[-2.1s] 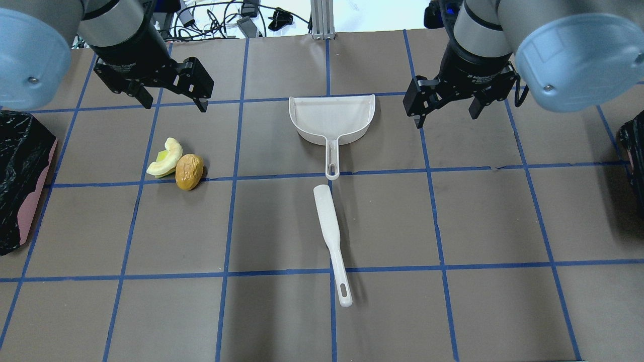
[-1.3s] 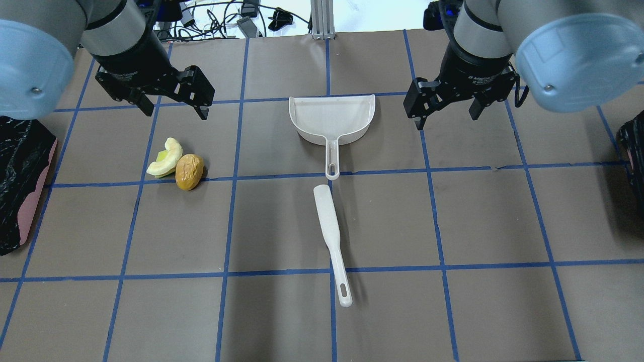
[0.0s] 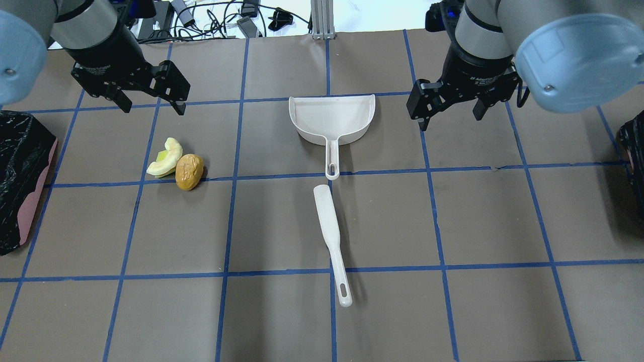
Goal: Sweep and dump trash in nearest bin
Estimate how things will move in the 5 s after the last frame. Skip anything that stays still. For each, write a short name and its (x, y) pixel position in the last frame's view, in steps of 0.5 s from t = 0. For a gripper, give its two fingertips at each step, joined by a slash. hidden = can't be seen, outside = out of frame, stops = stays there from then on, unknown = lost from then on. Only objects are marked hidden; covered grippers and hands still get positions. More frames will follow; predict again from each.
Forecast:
white dustpan: (332, 126) (332, 126) (332, 126) (332, 126) (332, 126) (332, 126) (332, 126) (332, 126) (332, 126) (332, 126) (348, 125)
robot's left gripper: (135, 111)/(183, 112) (147, 85)/(193, 89) (211, 78)/(253, 80) (257, 88)/(296, 89) (282, 102)/(321, 101) (307, 122)/(345, 122) (321, 142)/(358, 144) (320, 156)/(357, 161) (324, 162)/(352, 166) (325, 164)/(351, 168) (333, 167)/(348, 169)
robot's right gripper: (423, 126)/(474, 116) (423, 126)/(474, 117) (421, 153)/(471, 145) (405, 179)/(456, 172) (368, 225)/(415, 215) (338, 250)/(378, 242) (320, 259)/(356, 251) (324, 269)/(357, 262) (331, 273)/(352, 268) (336, 272)/(347, 269) (335, 267)/(347, 265)

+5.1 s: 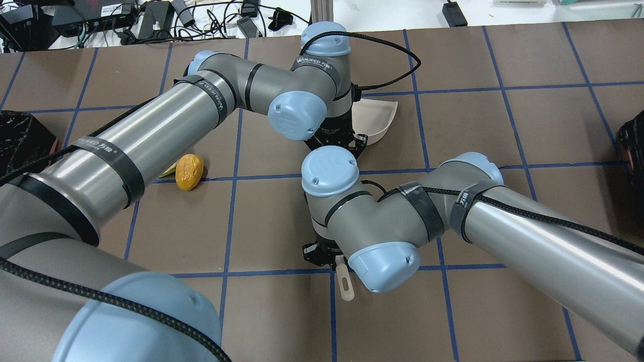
white dustpan: (350, 125) (342, 112) (305, 77) (234, 59) (150, 77) (89, 109) (85, 139) (98, 165) (102, 176) stops
white hand brush: (333, 236) (332, 230) (333, 225) (330, 213) (317, 193) (291, 173) (262, 175) (235, 185) (214, 187) (199, 191) (178, 180)
pale curved food piece: (167, 159) (167, 159) (167, 159) (167, 159) (167, 159) (167, 159) (167, 159) (167, 159) (167, 159) hidden (143, 149)
robot's left gripper: (334, 167)/(348, 168) (326, 141)/(340, 142) (268, 84)/(282, 85) (188, 68)/(200, 72) (83, 84)/(90, 92) (7, 107)/(9, 118) (14, 132)/(12, 144) (37, 145)/(32, 157) (45, 154)/(39, 166) (49, 158)/(43, 169) (50, 160)/(44, 171)
robot's right gripper: (335, 267)/(347, 264) (333, 260)/(345, 258) (336, 258)/(347, 255) (331, 245)/(343, 242) (320, 228)/(332, 226) (291, 206)/(303, 205) (254, 199)/(265, 199) (230, 214)/(241, 214) (204, 218)/(214, 219) (189, 220)/(199, 221) (168, 209)/(179, 211)

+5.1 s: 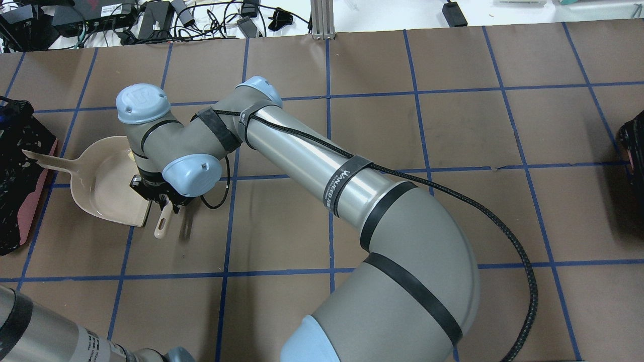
white dustpan: (105, 179) (105, 179) (106, 180) (107, 180) (107, 180) (107, 180) (110, 177) (116, 170) (78, 145) (34, 125) (3, 121)
white hand brush: (175, 179) (161, 177) (145, 178) (133, 181) (115, 182) (97, 184) (106, 177) (166, 150) (239, 157) (301, 175) (324, 209)
golden brown bread roll: hidden hidden hidden hidden hidden hidden (123, 186) (130, 179) (92, 155) (45, 135) (5, 133)
pale curved food piece: (143, 149) hidden hidden hidden hidden hidden hidden hidden hidden (42, 102) (3, 98)
small yellow-green scrap: hidden hidden hidden hidden hidden hidden hidden hidden hidden (35, 115) (1, 109)
robot's left gripper: (50, 160)/(44, 171) (51, 162)/(45, 172) (51, 162)/(45, 173) (53, 163)/(47, 174) (52, 162)/(46, 173) (52, 163)/(47, 174) (55, 163)/(49, 174) (64, 162)/(59, 173) (23, 151)/(21, 162) outside outside
robot's right gripper: (167, 209)/(178, 210) (150, 207)/(162, 209) (131, 207)/(143, 210) (122, 206)/(133, 209) (103, 208)/(115, 211) (83, 210)/(96, 213) (85, 205)/(99, 208) (156, 181)/(169, 183) (242, 174)/(254, 175) (300, 209)/(311, 209) (323, 242)/(334, 242)

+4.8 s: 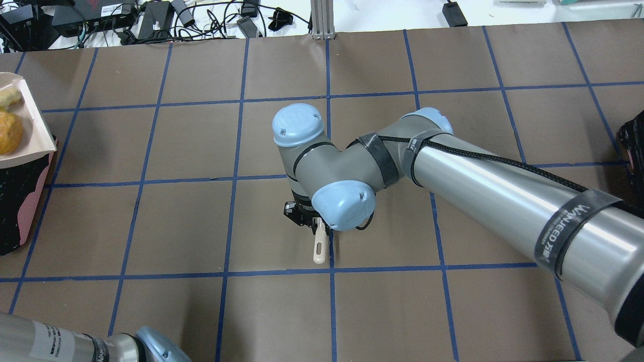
white dustpan: (3, 121) hidden hidden hidden hidden hidden (2, 123) (29, 60) (64, 54) (104, 49) (141, 49)
white hand brush: (321, 199) (327, 221) (328, 242) (328, 245) (326, 244) (328, 248) (328, 256) stops
golden brown bread roll: (5, 133) hidden (1, 159) (7, 148) (2, 151) stops
pale curved food piece: (3, 98) hidden hidden hidden (1, 163) hidden hidden hidden hidden hidden hidden
robot's left gripper: outside outside outside outside outside outside outside outside outside (25, 61)/(33, 72) (72, 70)/(81, 79)
robot's right gripper: (317, 231)/(328, 231) (324, 251)/(335, 251) (323, 271)/(334, 271) (327, 276)/(339, 275) (324, 276)/(336, 274) (327, 279)/(339, 278) (329, 285)/(342, 284) (318, 284)/(351, 280) (315, 280)/(350, 276) (305, 261)/(348, 256) (332, 207)/(381, 200)

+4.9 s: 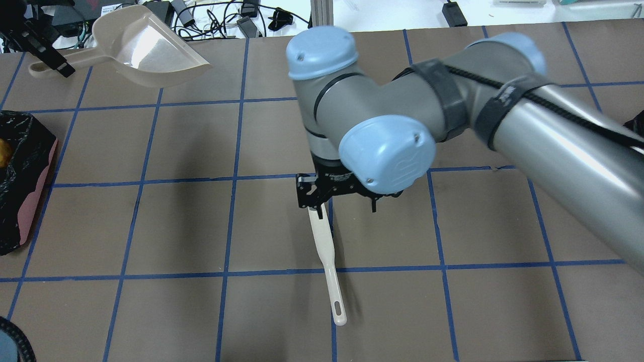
white dustpan: (134, 47) (185, 58) (259, 77) (310, 101) (333, 115) (338, 123) (337, 124) (340, 131) stops
robot's left gripper: (64, 68)/(73, 77) (127, 82)/(139, 88) (217, 105)/(231, 108) (278, 133)/(292, 135) (308, 146)/(321, 148) (318, 154)/(331, 155) (323, 158)/(336, 158) (327, 163)/(343, 163) (309, 156)/(347, 154) (257, 120)/(298, 118) (153, 90)/(198, 88)
robot's right gripper: (323, 217)/(371, 211) (412, 150)/(464, 141) (475, 122)/(530, 117) (454, 126)/(508, 121) (423, 135)/(477, 128) stops

